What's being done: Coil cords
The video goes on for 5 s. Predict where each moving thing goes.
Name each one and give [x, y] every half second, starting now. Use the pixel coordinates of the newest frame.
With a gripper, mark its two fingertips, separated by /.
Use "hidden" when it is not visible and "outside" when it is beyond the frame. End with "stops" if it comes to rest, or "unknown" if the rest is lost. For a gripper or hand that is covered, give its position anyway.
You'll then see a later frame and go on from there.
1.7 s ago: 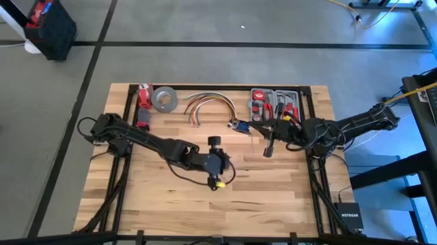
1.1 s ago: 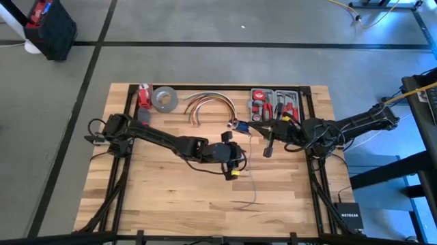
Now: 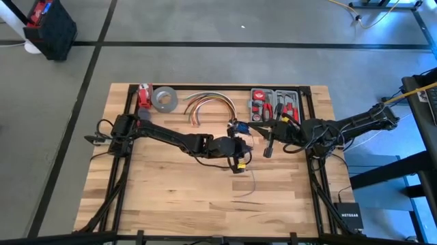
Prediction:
blue spool: [242, 128] [240, 136] [238, 141] [235, 140] [234, 140] [234, 139] [232, 136] [229, 133] [226, 130] [226, 127] [229, 127]
thin white cord: [250, 167] [234, 156] [222, 150] [216, 151] [214, 149] [217, 145] [220, 142] [222, 140] [225, 138] [230, 140] [230, 137]
robot's left gripper: [252, 149]/[252, 149] [225, 138]/[225, 138] [215, 132]/[215, 132] [213, 131]/[213, 131] [212, 125]/[212, 125] [211, 129]/[211, 129] [222, 133]/[222, 133] [232, 144]/[232, 144] [236, 141]/[236, 141] [234, 139]/[234, 139] [233, 138]/[233, 138]
robot's right gripper: [248, 124]/[248, 123] [246, 131]/[246, 131] [240, 138]/[240, 137] [238, 136]/[238, 136] [238, 141]/[238, 141] [241, 133]/[241, 133] [233, 133]/[233, 133] [232, 125]/[232, 125] [230, 125]/[230, 125] [231, 122]/[231, 122] [239, 124]/[239, 124]

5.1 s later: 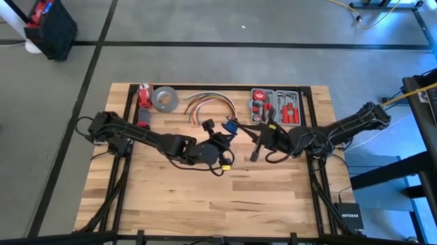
blue spool: [230, 127] [234, 138] [238, 140] [242, 138] [241, 137] [235, 132] [228, 127] [229, 126] [230, 125] [232, 128] [228, 135]
robot's left gripper: [233, 137]/[233, 137] [233, 135]/[233, 135] [231, 134]/[231, 134] [231, 133]/[231, 133] [228, 130]/[228, 130] [215, 121]/[215, 121] [222, 135]/[222, 135] [235, 137]/[235, 137] [236, 137]/[236, 137] [230, 129]/[230, 129] [215, 120]/[215, 120]
robot's right gripper: [239, 126]/[239, 126] [243, 141]/[243, 141] [250, 146]/[250, 146] [254, 140]/[254, 140] [258, 150]/[258, 150] [248, 149]/[248, 149] [235, 125]/[235, 125] [233, 125]/[233, 125] [242, 125]/[242, 125] [247, 132]/[247, 132] [246, 144]/[246, 144]

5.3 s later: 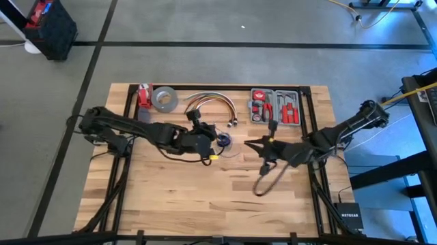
thin white cord: [226, 145] [225, 141] stops
robot's left gripper: [214, 124]/[214, 124] [212, 128]/[214, 135] [210, 130]/[212, 137] [208, 133]/[210, 139] [208, 132]/[210, 138] [208, 130]/[210, 136] [208, 130]/[210, 136] [208, 130]/[210, 136] [208, 129]/[210, 136] [208, 130]/[210, 136] [215, 133]/[216, 139]
robot's right gripper: [244, 142]/[245, 141] [248, 141]/[250, 135] [241, 145]/[242, 140] [226, 144]/[226, 140] [225, 150]/[223, 146] [225, 148]/[224, 144] [224, 150]/[223, 146] [223, 146]/[222, 142] [222, 138]/[221, 135] [222, 135]/[222, 135] [233, 136]/[233, 136]

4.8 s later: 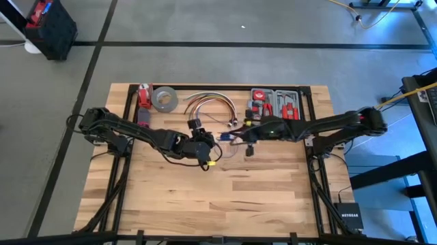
blue spool: [225, 137] [229, 140] [231, 140] [230, 140] [229, 141] [227, 142] [227, 143] [227, 145] [228, 147] [226, 147] [224, 146]
robot's left gripper: [211, 132]/[213, 139] [217, 136]/[218, 142] [222, 135]/[223, 141] [226, 139]/[227, 146] [226, 139]/[227, 146] [227, 139]/[227, 146] [227, 140]/[228, 147] [226, 139]/[226, 146] [227, 144]/[227, 145] [223, 142]/[223, 142] [223, 141]/[223, 141]
robot's right gripper: [229, 133]/[229, 133] [234, 136]/[234, 136] [235, 136]/[235, 136] [235, 136]/[235, 136] [234, 139]/[234, 139] [232, 139]/[232, 139] [232, 140]/[232, 140] [232, 143]/[232, 142] [231, 144]/[231, 143] [243, 140]/[243, 136] [239, 150]/[239, 142]

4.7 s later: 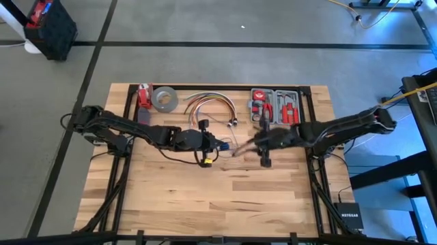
blue spool: [224, 146] [224, 146] [224, 146] [223, 151] [223, 152] [223, 152] [223, 153] [222, 152] [225, 144] [239, 117] [238, 118]
robot's left gripper: [223, 142]/[223, 142] [223, 141]/[223, 141] [223, 141]/[223, 141] [222, 149]/[222, 149] [222, 148]/[222, 148] [222, 148]/[222, 148] [222, 148]/[222, 148] [222, 148]/[222, 148] [222, 142]/[222, 144] [221, 133]/[222, 139] [232, 133]/[233, 138]
robot's right gripper: [247, 150]/[247, 142] [235, 152]/[236, 144] [235, 148]/[235, 147] [244, 149]/[244, 148] [241, 153]/[241, 148] [236, 147]/[236, 141] [227, 151]/[227, 145] [225, 147]/[225, 147] [227, 142]/[227, 142] [246, 115]/[246, 115] [245, 115]/[246, 115]

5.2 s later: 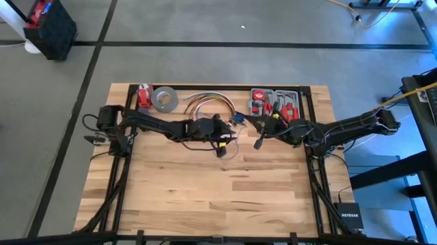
blue spool: [238, 118] [238, 118] [238, 119] [237, 122] [236, 121] [234, 122] [230, 124] [229, 122] [235, 119] [237, 115] [238, 116]
thin white cord: [226, 138] [226, 138] [226, 138] [223, 137] [221, 135] [223, 135] [226, 137] [228, 138] [228, 138] [231, 138] [236, 142]
robot's left gripper: [235, 133]/[236, 138] [237, 132]/[238, 137] [238, 135]/[238, 139] [229, 129]/[229, 129] [212, 115]/[212, 115] [220, 127]/[220, 127] [235, 134]/[235, 134] [238, 133]/[238, 133] [238, 134]/[238, 134] [236, 136]/[236, 136] [226, 128]/[226, 128]
robot's right gripper: [245, 116]/[245, 116] [245, 116]/[245, 116] [245, 116]/[245, 116] [244, 119]/[244, 119] [242, 123]/[242, 123] [241, 119]/[241, 119] [235, 122]/[235, 121] [234, 122]/[234, 121] [242, 117]/[242, 117] [245, 111]/[245, 111] [245, 116]/[245, 116]

